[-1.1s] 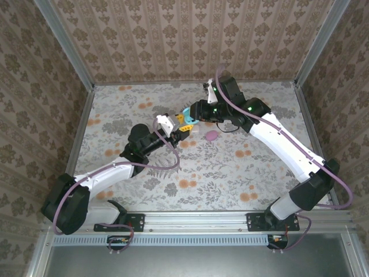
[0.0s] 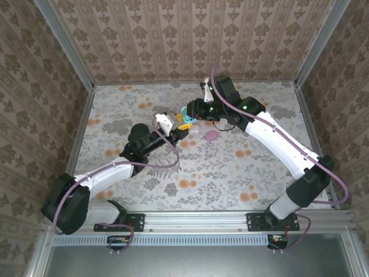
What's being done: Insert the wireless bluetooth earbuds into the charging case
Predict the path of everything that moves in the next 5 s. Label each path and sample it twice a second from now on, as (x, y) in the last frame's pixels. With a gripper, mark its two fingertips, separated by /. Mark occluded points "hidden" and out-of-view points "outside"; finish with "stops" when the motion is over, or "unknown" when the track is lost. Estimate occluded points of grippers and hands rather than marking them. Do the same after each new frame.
light blue earbud charging case: (189, 115) (188, 115) (188, 115) hidden (189, 114) (189, 114) (193, 116) (196, 119) (200, 122) (200, 118) (200, 119)
robot's left gripper: (186, 118)/(191, 124) (186, 119)/(190, 124) (186, 119)/(190, 125) (187, 118)/(191, 123) (187, 117)/(191, 122) (187, 117)/(191, 122) (189, 119)/(193, 124) (194, 122)/(197, 128) (196, 123)/(199, 129) (196, 119)/(199, 125) (196, 120)/(200, 125)
robot's right gripper: (187, 111)/(193, 112) (186, 112)/(192, 113) (186, 114)/(190, 114) (185, 114)/(190, 114) (188, 116)/(193, 116) (190, 114)/(195, 114) (200, 104)/(207, 105) (193, 105)/(200, 106) (205, 123)/(215, 125) (207, 112)/(212, 120) (208, 114)/(213, 122)

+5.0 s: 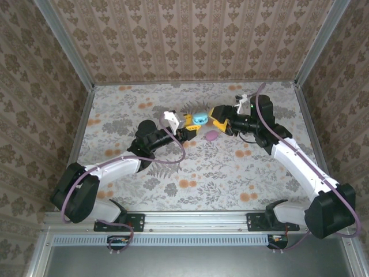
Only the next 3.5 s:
light blue earbud charging case: (200, 119) (200, 118) (199, 117) (205, 131) (208, 146) (209, 153) stops
robot's left gripper: (196, 120)/(200, 125) (197, 119)/(200, 124) (197, 118)/(200, 124) (188, 118)/(198, 134) (168, 116)/(183, 129) (162, 115)/(179, 127) (113, 118)/(135, 118) (112, 135)/(131, 135)
robot's right gripper: (208, 114)/(213, 122) (201, 114)/(205, 121) (200, 114)/(202, 119) (207, 123)/(209, 127) (210, 146)/(213, 150) (210, 149)/(219, 155) (246, 125)/(267, 128) (243, 130)/(263, 128)

